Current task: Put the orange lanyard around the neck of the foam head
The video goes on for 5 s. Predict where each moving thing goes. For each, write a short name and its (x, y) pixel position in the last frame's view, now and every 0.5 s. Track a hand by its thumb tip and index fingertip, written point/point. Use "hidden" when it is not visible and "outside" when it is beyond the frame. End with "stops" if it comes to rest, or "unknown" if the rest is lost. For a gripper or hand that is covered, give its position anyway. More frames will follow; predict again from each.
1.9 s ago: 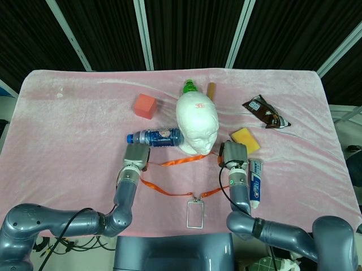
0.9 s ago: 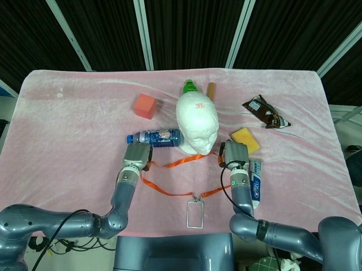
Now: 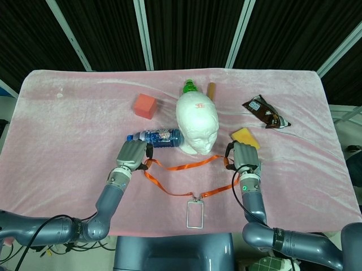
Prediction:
orange lanyard with badge holder: (191, 183) (193, 180) (197, 170) (201, 156) (203, 143) (203, 133) (201, 127) (199, 124) (195, 121) (191, 120) (189, 119)
left robot hand: (151, 160)/(151, 158) (156, 157)/(156, 154) (160, 149)/(160, 146) (162, 139)/(161, 136) (161, 130)/(160, 127) (159, 123)/(157, 120) (156, 115)/(155, 112) (154, 109)/(153, 106) (150, 105)/(149, 103) (145, 104)/(145, 102) (143, 104)/(142, 103)
right robot hand: (225, 158)/(226, 155) (233, 149)/(233, 147) (240, 136)/(241, 134) (245, 122)/(246, 120) (247, 112)/(247, 110) (246, 104)/(247, 102) (246, 95)/(247, 93) (242, 89)/(243, 87) (233, 87)/(234, 84) (227, 87)/(228, 84) (221, 84)/(222, 81)

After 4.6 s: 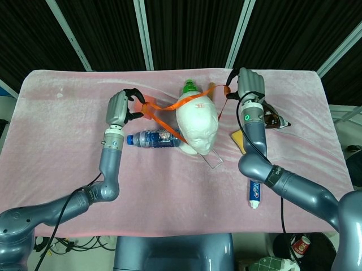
orange lanyard with badge holder: (191, 120) (188, 119) (188, 120) (189, 125) (190, 130) stops
left robot hand: (145, 104)/(144, 102) (143, 104)/(142, 103) (141, 105)/(140, 104) (146, 116)/(138, 92) (151, 120)/(141, 88) (146, 129)/(141, 93) (132, 142)/(133, 104) (93, 165)/(96, 128) (76, 178)/(77, 140) (73, 181)/(72, 144) (75, 181)/(74, 145)
right robot hand: (226, 86)/(227, 84) (220, 83)/(221, 81) (221, 85)/(221, 83) (222, 92)/(224, 75) (226, 91)/(239, 70) (255, 96)/(265, 73) (285, 110)/(289, 87) (287, 154)/(284, 136) (262, 173)/(254, 161) (237, 175)/(230, 164) (221, 173)/(215, 163)

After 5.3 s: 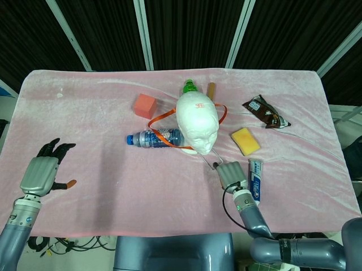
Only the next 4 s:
orange lanyard with badge holder: (191, 132) (191, 132) (191, 135) (192, 139) (192, 146) (193, 152) stops
left robot hand: (76, 181)/(76, 145) (77, 182)/(77, 145) (77, 182)/(77, 145) (76, 182)/(76, 145) (76, 182)/(76, 146) (77, 182)/(77, 146) (77, 185)/(77, 149) (69, 194)/(68, 157) (53, 204)/(49, 167)
right robot hand: (219, 175)/(214, 165) (218, 172)/(213, 166) (216, 176)/(212, 172) (213, 185)/(209, 181) (212, 196)/(208, 192) (214, 208)/(208, 201) (226, 208)/(217, 189) (276, 189)/(273, 158) (311, 203)/(315, 171)

